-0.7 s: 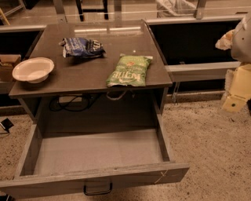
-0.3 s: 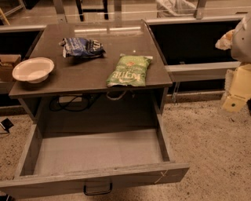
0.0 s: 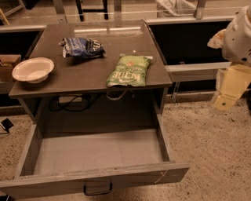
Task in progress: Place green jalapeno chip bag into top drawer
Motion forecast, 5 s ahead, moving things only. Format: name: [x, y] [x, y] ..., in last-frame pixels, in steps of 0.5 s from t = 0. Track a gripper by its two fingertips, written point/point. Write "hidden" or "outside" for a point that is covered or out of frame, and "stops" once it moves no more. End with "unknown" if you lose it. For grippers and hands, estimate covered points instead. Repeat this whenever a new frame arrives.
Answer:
green jalapeno chip bag: [130, 71] [130, 71] [130, 71] [130, 71] [129, 72] [127, 76] [127, 75] [130, 76] [133, 86] [137, 76] [134, 81]
yellow two-finger gripper: [209, 45]/[216, 110] [164, 56]/[170, 120] [135, 65]/[138, 124] [119, 72]/[119, 120] [114, 79]/[114, 110] [112, 87]/[112, 98] [113, 81]/[114, 85] [118, 67]/[119, 71] [125, 51]/[127, 55] [125, 44]/[126, 48] [124, 53]/[125, 57]

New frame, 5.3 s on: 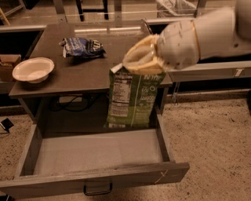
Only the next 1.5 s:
green jalapeno chip bag: [134, 96] [126, 121] [123, 138] [122, 138]
yellow two-finger gripper: [123, 62]/[124, 66] [118, 93]/[119, 97] [113, 113]/[115, 117] [113, 113]/[115, 117]

